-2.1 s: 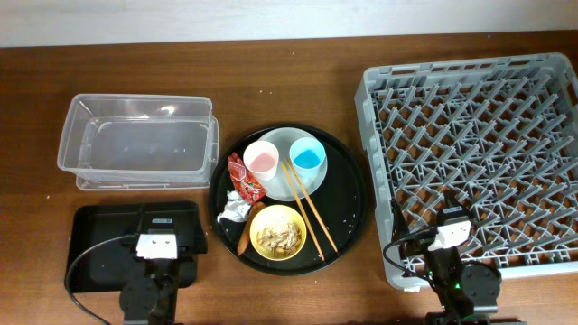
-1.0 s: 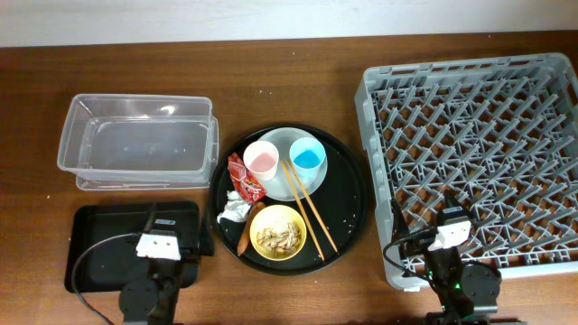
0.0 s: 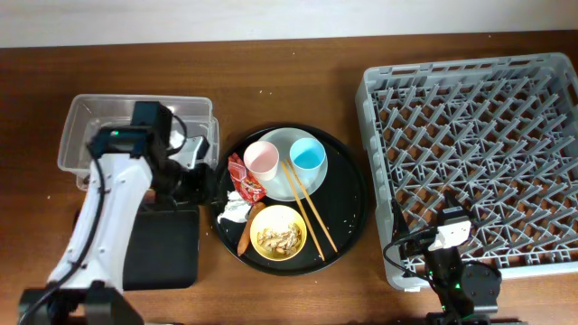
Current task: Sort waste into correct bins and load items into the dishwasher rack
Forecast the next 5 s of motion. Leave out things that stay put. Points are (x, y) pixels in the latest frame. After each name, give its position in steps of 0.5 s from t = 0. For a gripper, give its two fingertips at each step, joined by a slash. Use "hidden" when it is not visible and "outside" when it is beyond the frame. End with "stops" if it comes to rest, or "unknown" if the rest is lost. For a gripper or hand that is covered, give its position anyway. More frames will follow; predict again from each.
crumpled white tissue: (234, 209) hidden hidden hidden hidden (158, 152) (156, 150) hidden (156, 150) stops
red snack wrapper: (245, 179) (245, 180) (245, 180) (244, 182) (242, 183) (242, 183) (242, 183) (242, 183) (242, 183) (242, 183) (229, 170)
robot's left gripper: (202, 202)/(221, 198) (228, 202)/(248, 202) (238, 211)/(238, 211) (221, 192)/(221, 192) (169, 140)/(169, 140) (136, 138)/(140, 135) (151, 153)/(189, 136) (214, 192)/(230, 186) (235, 193)/(252, 187) (239, 194)/(250, 191) (246, 176)/(246, 176)

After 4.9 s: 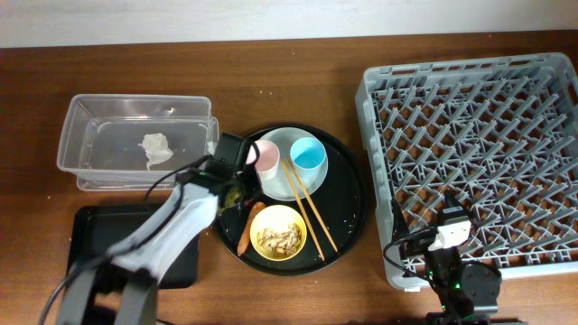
red snack wrapper: (242, 183) (174, 119) (173, 142) stops
orange carrot: (249, 228) (249, 228) (249, 228) (249, 228) (249, 228) (249, 228) (249, 228) (244, 230) (216, 237) (188, 244) (176, 249)
yellow bowl: (278, 232) (278, 232) (278, 232) (278, 232) (283, 233) (292, 229) stops
rice and nut shell scraps: (279, 238) (279, 238) (279, 238) (279, 238) (284, 238) (292, 236) stops
robot's left gripper: (247, 188)/(247, 188) (182, 130)/(182, 130) (168, 143)/(195, 130) (242, 223)/(242, 223) (251, 235)/(251, 235) (238, 224)/(258, 225) (240, 229)/(259, 232) (242, 238)/(256, 241) (243, 223)/(248, 224) (168, 243)/(173, 241) (166, 231)/(193, 222)

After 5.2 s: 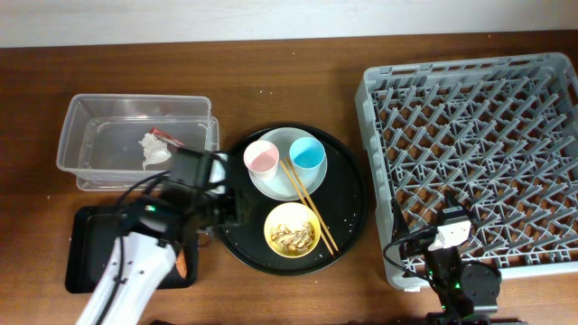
yellow bowl: (292, 229) (292, 229) (292, 229) (285, 228) (258, 221) (259, 221) hidden hidden (131, 220) (122, 220) (121, 215)
rice and nut shell scraps: (292, 236) (292, 236) (292, 236) hidden hidden hidden hidden hidden (126, 234) (119, 251) (126, 258)
robot's left gripper: (217, 206)/(241, 203) (307, 215)/(326, 222) (317, 228)/(332, 234) (300, 237)/(313, 241) (273, 222)/(285, 227) (280, 221)/(292, 225) (279, 228)/(279, 228) (177, 193)/(177, 193) (121, 209)/(121, 209) stops

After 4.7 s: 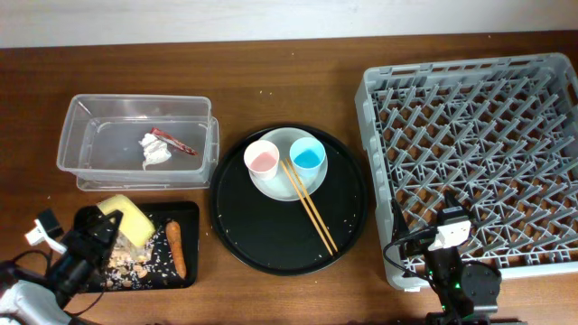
yellow bowl: (126, 220) (117, 211) (125, 218) (213, 204) (257, 218) stops
pink cup: (262, 159) (262, 159) (262, 159) (262, 159) (262, 159) (262, 159) (262, 159) (262, 159) (261, 159) (267, 156) (312, 144)
robot's left gripper: (121, 213)/(121, 213) (113, 207)/(113, 207) (119, 210)/(119, 210) (233, 197)/(233, 197) (270, 218)/(270, 218) (268, 206)/(289, 206) (223, 159)/(248, 155) (229, 158)/(253, 155) (239, 161)/(255, 158) (246, 158)/(246, 158) (298, 142)/(298, 142)
robot's right gripper: (397, 203)/(443, 193) (397, 203)/(443, 193) (397, 203)/(443, 193) (397, 203)/(443, 193) (397, 203)/(443, 193) (397, 203)/(443, 193) (407, 207)/(460, 191) (402, 177)/(450, 172) (390, 176)/(432, 177) (389, 176)/(431, 177) (349, 188)/(360, 165)

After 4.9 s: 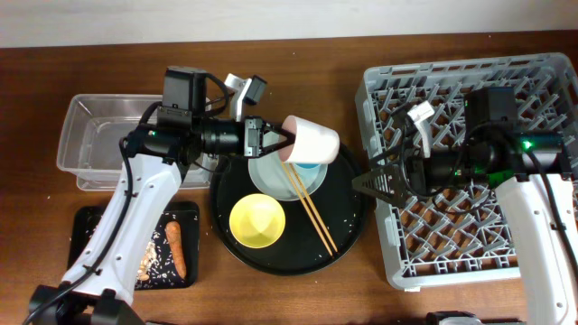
pink cup: (309, 142) (325, 155) (338, 166) (332, 163) (344, 157) (343, 152) (345, 148) (345, 141) (368, 134) (392, 127) (401, 124)
robot's left gripper: (293, 138)/(293, 138) (320, 158)/(320, 158) (325, 160)/(325, 160) (322, 154)/(325, 156) (327, 147)/(327, 147) (327, 146)/(328, 148) (316, 144)/(324, 145) (295, 142)/(310, 143) (251, 158)/(285, 156) stops
robot's right gripper: (354, 184)/(369, 164) (344, 187)/(352, 158) (345, 185)/(349, 165) (346, 180)/(350, 163) (344, 183)/(352, 158) (345, 176)/(346, 156) (344, 171)/(348, 152) (344, 161)/(351, 142) (399, 121)/(426, 119) (395, 130)/(419, 129) (393, 135)/(418, 134)

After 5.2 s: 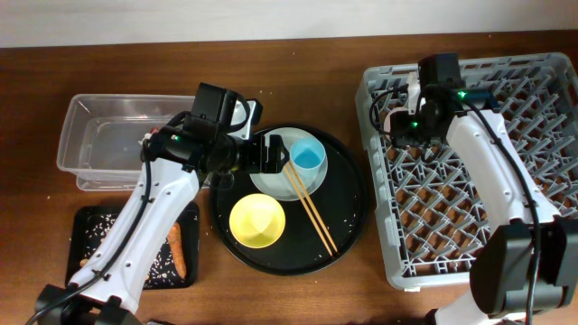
pink cup: (401, 125) (400, 137) (400, 137) (400, 137) (400, 137) (400, 137) (400, 137) (400, 137) (400, 137) hidden hidden
blue cup: (307, 156) (307, 156) (307, 156) (307, 156) (307, 147) (307, 135) (307, 123) (320, 129) (335, 139) stops
robot's left gripper: (247, 158)/(288, 156) (247, 158)/(288, 156) (245, 156)/(287, 154) (274, 143)/(294, 143) (289, 151)/(299, 151) (293, 150)/(298, 150) (298, 132)/(298, 132) (291, 116)/(291, 116) (329, 136)/(329, 136) stops
robot's right gripper: (393, 135)/(418, 134) (389, 142)/(425, 140) (381, 146)/(422, 148) (379, 146)/(419, 149) (379, 146)/(420, 149) (379, 146)/(420, 149) (382, 147)/(426, 148) (346, 160)/(363, 147) (344, 158)/(356, 141) (337, 165)/(348, 149) (338, 160)/(346, 147)

